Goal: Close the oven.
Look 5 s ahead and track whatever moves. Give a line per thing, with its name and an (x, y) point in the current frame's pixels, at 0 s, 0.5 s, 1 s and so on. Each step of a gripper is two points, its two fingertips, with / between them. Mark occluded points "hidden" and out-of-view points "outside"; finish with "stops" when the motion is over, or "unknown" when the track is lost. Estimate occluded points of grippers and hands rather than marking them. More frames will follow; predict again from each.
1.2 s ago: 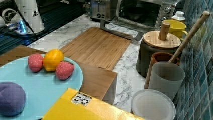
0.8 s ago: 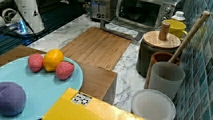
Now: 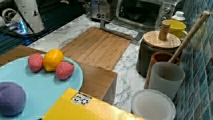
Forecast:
toaster oven door: (127, 27) (127, 27) (127, 27) (127, 27) (127, 27) (127, 27) (128, 26) (129, 24) (130, 23) (132, 18) (134, 15)
black robot gripper: outside outside (111, 24)/(107, 22) (112, 29)/(109, 27) (115, 30)/(112, 29) (117, 32)/(115, 30) (120, 31)/(117, 30) (122, 27)/(120, 26) (123, 24)/(121, 22) (126, 17)/(124, 15) (128, 12)/(126, 11)

